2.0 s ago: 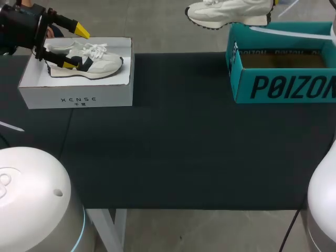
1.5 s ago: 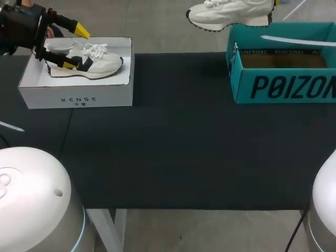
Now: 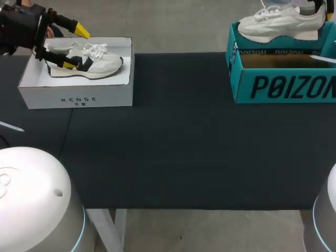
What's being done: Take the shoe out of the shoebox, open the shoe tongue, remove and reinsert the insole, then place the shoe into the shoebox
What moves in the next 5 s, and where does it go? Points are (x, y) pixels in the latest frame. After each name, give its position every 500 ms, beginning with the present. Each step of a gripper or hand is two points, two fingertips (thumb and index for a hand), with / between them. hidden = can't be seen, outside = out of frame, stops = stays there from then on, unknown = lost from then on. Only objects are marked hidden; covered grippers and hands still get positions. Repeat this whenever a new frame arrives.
white sneaker: (284, 24) (289, 35) (295, 45) (293, 55) (292, 61) (291, 67) (291, 69) stops
right gripper: (319, 17)/(328, 20) (323, 28)/(332, 31) (328, 40)/(335, 43) (327, 49)/(335, 52) (326, 56)/(334, 59) (325, 62)/(334, 66) (323, 66)/(334, 69) (322, 69)/(335, 71) (321, 67)/(335, 69) (319, 56)/(335, 60) (318, 35)/(335, 39)

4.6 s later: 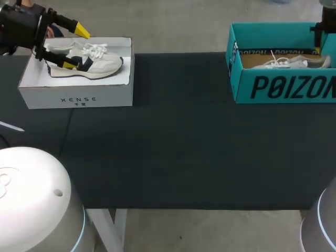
left gripper: (89, 37)/(77, 67) (89, 37)/(77, 67) (89, 37)/(77, 67) (89, 37)/(77, 67) (89, 37)/(77, 67) (89, 37)/(77, 67) (88, 36)/(74, 64) (82, 26)/(62, 46) (75, 22)/(47, 32) (74, 24)/(43, 28) (68, 28)/(36, 28)
right gripper: (319, 54)/(335, 58) (318, 30)/(335, 35) (319, 27)/(335, 32) (320, 29)/(335, 29) (320, 37)/(321, 28) (313, 46)/(310, 34) stops
human hand: (54, 37)/(48, 41) (54, 37)/(48, 41) (54, 37)/(48, 41) (54, 37)/(48, 41) (54, 37)/(48, 41) (54, 37)/(48, 41) (54, 37)/(48, 41) (54, 37)/(48, 41) (54, 37)/(48, 41) (43, 35)/(36, 40) (25, 29)/(19, 35)

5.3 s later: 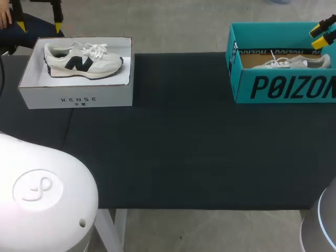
left gripper: (58, 33)/(26, 33) (49, 37)/(18, 34) (54, 36)/(26, 35) (53, 37)/(26, 37) (53, 38)/(27, 39) (55, 42)/(29, 42) (58, 46)/(33, 47) (61, 51)/(37, 52) (63, 54)/(39, 56) (64, 56)/(41, 58) (64, 57)/(43, 58)
human hand: (11, 23)/(6, 28) (5, 7)/(1, 16) (9, 14)/(2, 17) (9, 14)/(2, 16) (9, 14)/(2, 15) (9, 14)/(3, 15) (9, 14)/(3, 14) outside outside outside outside

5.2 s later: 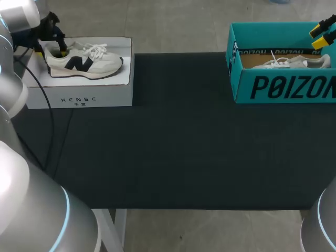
white sneaker with black N logo: (83, 61) (83, 61) (83, 61) (84, 58) (84, 55) (82, 47) (78, 38) (80, 30) (91, 32) (100, 37) (107, 43)
left gripper: (64, 57)/(43, 58) (62, 57)/(43, 58) (59, 57)/(44, 58) (56, 56)/(45, 58) (54, 55)/(46, 58) (49, 47)/(42, 50) (44, 37)/(36, 41) (45, 29)/(37, 34) (55, 28)/(47, 32) (64, 30)/(56, 33) (70, 34)/(62, 37)

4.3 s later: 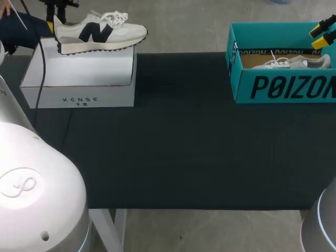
white sneaker with black N logo: (98, 35) (104, 40) (111, 46) (127, 59) (147, 80) (160, 105) (171, 120) (179, 122) (182, 122) stops
left gripper: (62, 28)/(54, 32) (68, 33)/(59, 36) (73, 37)/(65, 39) (89, 50)/(80, 52) (109, 70)/(99, 72) (123, 93)/(113, 95) (134, 110)/(124, 112) (143, 114)/(133, 117) (148, 117)/(137, 119) (146, 115)/(135, 116) (142, 108)/(126, 104)

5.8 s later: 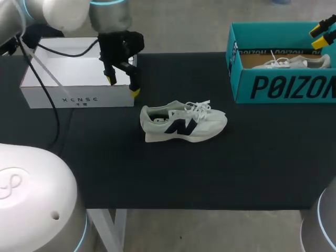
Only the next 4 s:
left gripper: (135, 97)/(112, 86) (119, 99)/(109, 86) (125, 93)/(117, 80) (129, 93)/(124, 75) (126, 93)/(123, 74) (121, 95)/(121, 74) (116, 98)/(119, 75) (115, 116)/(118, 91) (124, 126)/(126, 103)

